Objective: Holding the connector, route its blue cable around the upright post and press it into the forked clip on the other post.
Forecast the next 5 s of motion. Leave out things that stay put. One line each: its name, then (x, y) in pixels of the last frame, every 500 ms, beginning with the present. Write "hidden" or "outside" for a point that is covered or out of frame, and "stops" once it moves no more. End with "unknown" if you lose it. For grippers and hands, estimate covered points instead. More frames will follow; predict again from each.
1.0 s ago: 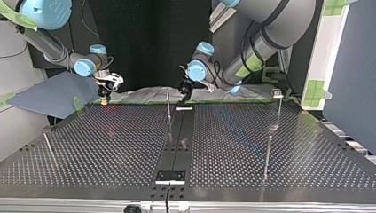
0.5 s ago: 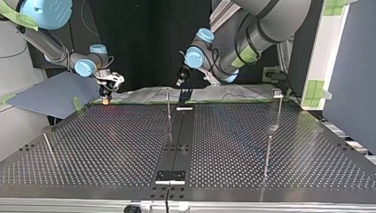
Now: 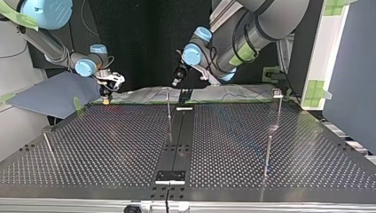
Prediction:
small cable connector: (106, 102) (107, 102) (107, 102) (108, 102) (109, 102) (110, 102) (112, 102) (112, 102) (115, 103) (117, 107) (117, 110)
robot's left gripper: (176, 81) (176, 82) (176, 81) (172, 68) (167, 55) (173, 51) (180, 47) (184, 44) (191, 41) (191, 44) (189, 46)
robot's right gripper: (108, 100) (108, 100) (109, 100) (109, 100) (110, 99) (112, 99) (113, 99) (114, 99) (116, 99) (118, 103) (118, 109)

